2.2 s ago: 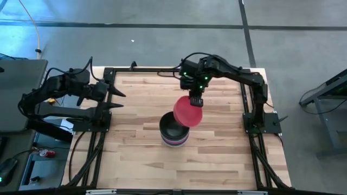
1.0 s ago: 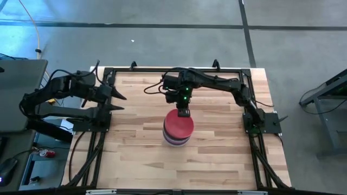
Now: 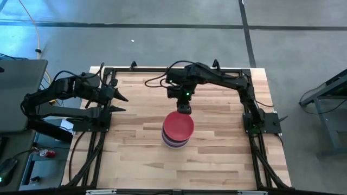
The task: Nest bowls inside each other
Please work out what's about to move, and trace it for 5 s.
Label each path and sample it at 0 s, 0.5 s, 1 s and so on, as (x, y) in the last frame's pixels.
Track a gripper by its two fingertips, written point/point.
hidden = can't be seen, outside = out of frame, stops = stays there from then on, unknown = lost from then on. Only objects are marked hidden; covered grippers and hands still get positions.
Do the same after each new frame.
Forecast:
robot's left gripper: (128, 101)/(126, 110) (128, 101)/(126, 110) (128, 102)/(126, 110) (128, 102)/(126, 110) (128, 102)/(126, 110) (129, 102)/(126, 111) (127, 93)/(125, 103) (103, 74)/(105, 84) (100, 57)/(107, 65) (102, 64)/(109, 72) (111, 69)/(118, 76)
robot's right gripper: (178, 112)/(178, 108) (176, 121)/(176, 120) (170, 125)/(170, 125) (166, 126)/(166, 126) (166, 127)/(166, 127) (178, 121)/(177, 119) (204, 109)/(201, 105) (226, 85)/(225, 80) (230, 84)/(229, 80) (240, 87)/(239, 83) (240, 90)/(239, 86)

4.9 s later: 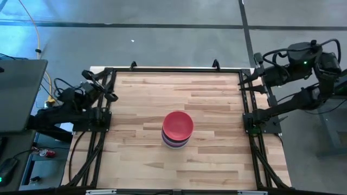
robot's left gripper: (110, 68)/(116, 75) (117, 74)/(123, 80) (120, 78)/(125, 84) (131, 91)/(133, 99) (138, 103)/(137, 111) (137, 108)/(135, 116) (138, 106)/(137, 114) (137, 102)/(137, 109) (139, 103)/(139, 110) stops
robot's right gripper: (239, 90)/(238, 86) (241, 89)/(240, 85) (239, 88)/(239, 83) (237, 88)/(236, 84) (235, 90)/(234, 85) (235, 91)/(234, 87) (235, 91)/(234, 87) (231, 96)/(230, 92) (244, 91)/(243, 87) stops

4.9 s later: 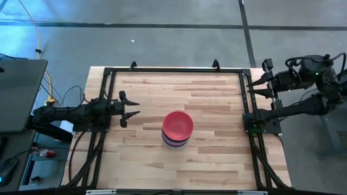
robot's left gripper: (140, 105)/(140, 111) (140, 110)/(140, 117) (140, 107)/(139, 114) (140, 107)/(140, 114) (136, 114)/(133, 121) (132, 113)/(128, 121) (138, 106)/(137, 112) (139, 103)/(139, 110) (140, 106)/(140, 112) stops
robot's right gripper: (245, 91)/(244, 87) (245, 91)/(244, 87) (244, 91)/(243, 87) (241, 92)/(241, 88) (239, 92)/(238, 88) (237, 92)/(236, 88) (237, 92)/(237, 88) (238, 93)/(237, 89) (241, 93)/(240, 89) stops

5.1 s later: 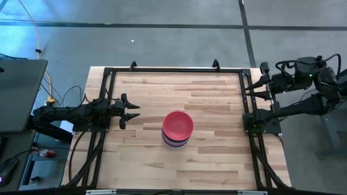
robot's right gripper: (243, 94)/(242, 91) (243, 94)/(242, 90) (243, 94)/(242, 90) (241, 103)/(240, 99) (245, 106)/(243, 102) (261, 107)/(259, 103) (298, 103)/(296, 99) (281, 87)/(280, 83) (274, 86)/(273, 83) (258, 87)/(258, 84) (241, 94)/(240, 91)

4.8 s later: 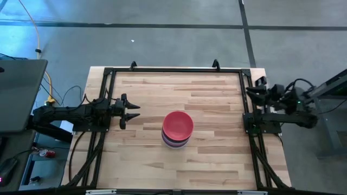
robot's right gripper: (245, 91)/(245, 88) (239, 94)/(239, 91) (240, 94)/(239, 91) (237, 98)/(236, 95) (232, 103)/(232, 100) (224, 107)/(224, 103) (231, 102)/(231, 99) (230, 100)/(231, 97) (227, 101)/(227, 99) (221, 107)/(221, 106) (219, 114)/(219, 114)

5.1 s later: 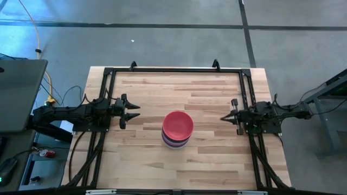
robot's right gripper: (220, 119)/(220, 119) (219, 122)/(219, 121) (218, 112)/(218, 112) (219, 118)/(219, 118) (217, 110)/(217, 110) (217, 112)/(217, 111) (217, 112)/(217, 112) (216, 115)/(216, 115) (215, 117)/(215, 117) (218, 116)/(218, 116) (221, 117)/(221, 117)

